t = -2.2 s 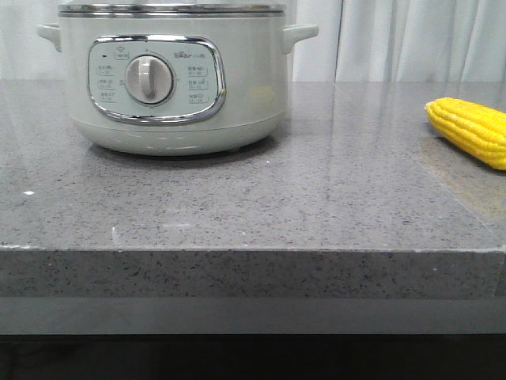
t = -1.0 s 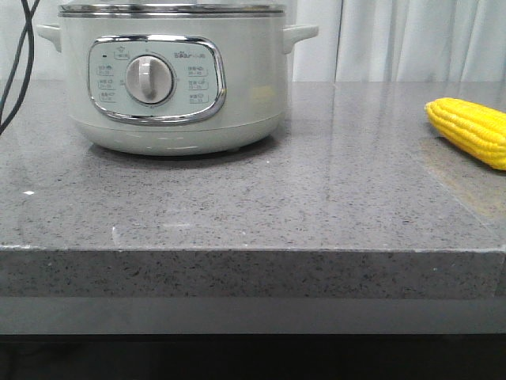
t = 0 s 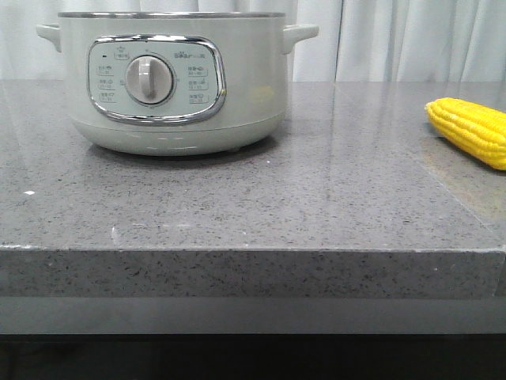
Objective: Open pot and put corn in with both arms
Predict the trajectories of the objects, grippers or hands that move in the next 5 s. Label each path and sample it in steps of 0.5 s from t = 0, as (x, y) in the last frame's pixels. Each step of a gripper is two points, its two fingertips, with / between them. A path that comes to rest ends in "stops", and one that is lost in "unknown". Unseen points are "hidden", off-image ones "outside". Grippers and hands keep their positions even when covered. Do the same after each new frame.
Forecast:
yellow corn cob: (473, 132) (473, 132) (473, 132) (473, 132) (472, 132) (472, 131) (471, 130) (468, 115) (466, 93) hidden hidden
robot's right gripper: outside outside outside outside outside (470, 109)/outside (467, 125)/outside (473, 132)/outside (455, 41)/(491, 45) outside outside

